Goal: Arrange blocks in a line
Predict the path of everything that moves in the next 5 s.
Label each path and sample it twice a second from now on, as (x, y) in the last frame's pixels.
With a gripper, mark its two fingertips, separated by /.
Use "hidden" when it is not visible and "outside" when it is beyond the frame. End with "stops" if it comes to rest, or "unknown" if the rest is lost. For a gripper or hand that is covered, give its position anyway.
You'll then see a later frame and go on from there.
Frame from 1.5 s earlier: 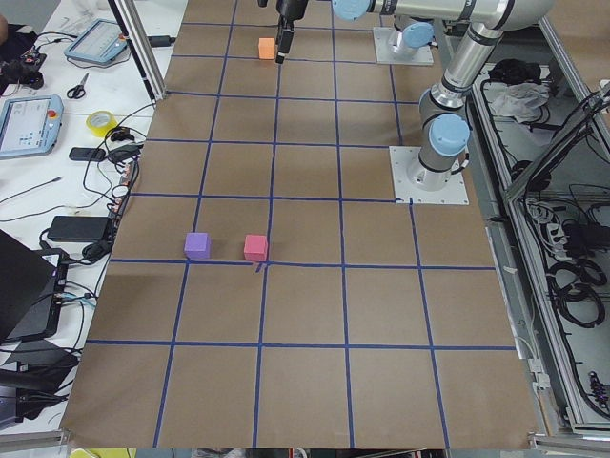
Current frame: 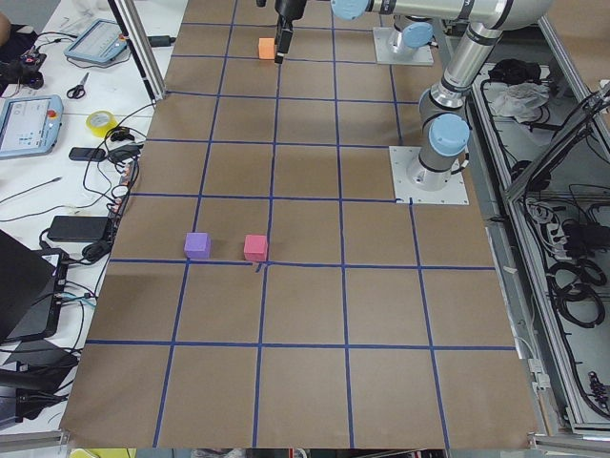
orange block: (267, 49) (267, 49) (267, 49) (267, 49) (267, 49) (266, 50) (262, 54) (261, 68) (264, 87) (266, 92) (268, 96)
robot's right gripper: outside (257, 18)/(259, 5) (256, 39)/(258, 27) (260, 51)/(261, 38) (265, 56)/(265, 43) (267, 54)/(267, 46) (264, 54)/(264, 47) (258, 72)/(261, 65) (264, 93)/(267, 85) (266, 97)/(268, 89) (267, 101)/(269, 92)

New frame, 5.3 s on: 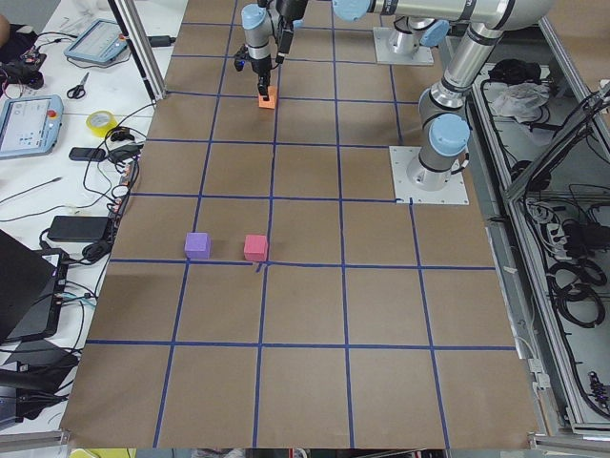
robot's left gripper: (278, 64)/(278, 47) (278, 64)/(278, 46) (278, 64)/(278, 47) (279, 62)/(280, 46) (272, 70)/(273, 54) (267, 78)/(268, 62) (262, 86)/(263, 70) (263, 98)/(264, 83) (264, 105)/(267, 91) (267, 106)/(269, 93) (264, 99)/(265, 90)
robot's right gripper: (267, 101)/(268, 93) (265, 102)/(267, 90) (258, 89)/(260, 75) (266, 31)/(268, 19) outside outside outside outside outside stops

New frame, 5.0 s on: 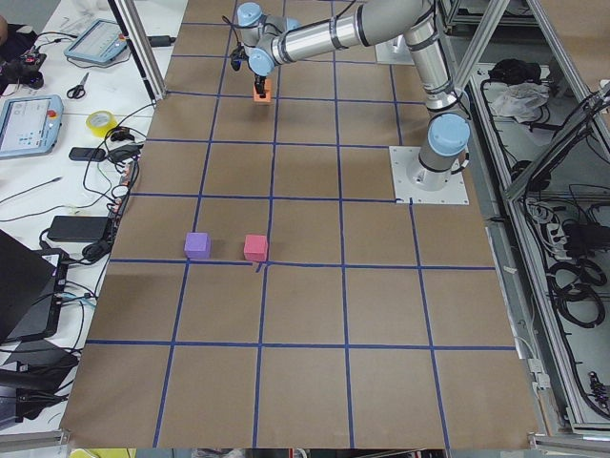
orange block: (262, 91) (247, 119) (233, 148) (222, 175) (223, 197) (224, 218) (227, 232) (232, 239) (232, 244) stops
robot's left gripper: (262, 98)/(263, 90) (248, 112)/(246, 102) (233, 145)/(231, 136) (220, 187)/(220, 176) (210, 208)/(214, 196) (217, 230)/(221, 217) (226, 244)/(230, 230) (231, 249)/(234, 234) (233, 255)/(236, 241) (232, 257)/(235, 243) (226, 262)/(231, 239)

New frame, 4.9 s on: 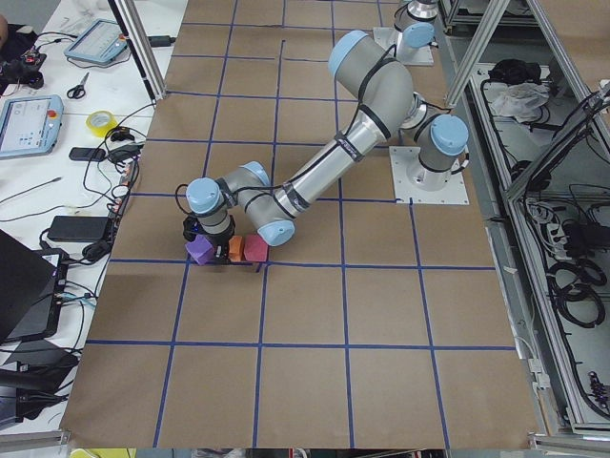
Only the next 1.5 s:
robot's left gripper: (228, 261)/(232, 242) (221, 249)/(227, 225) (241, 200)/(248, 176) (273, 121)/(277, 98)

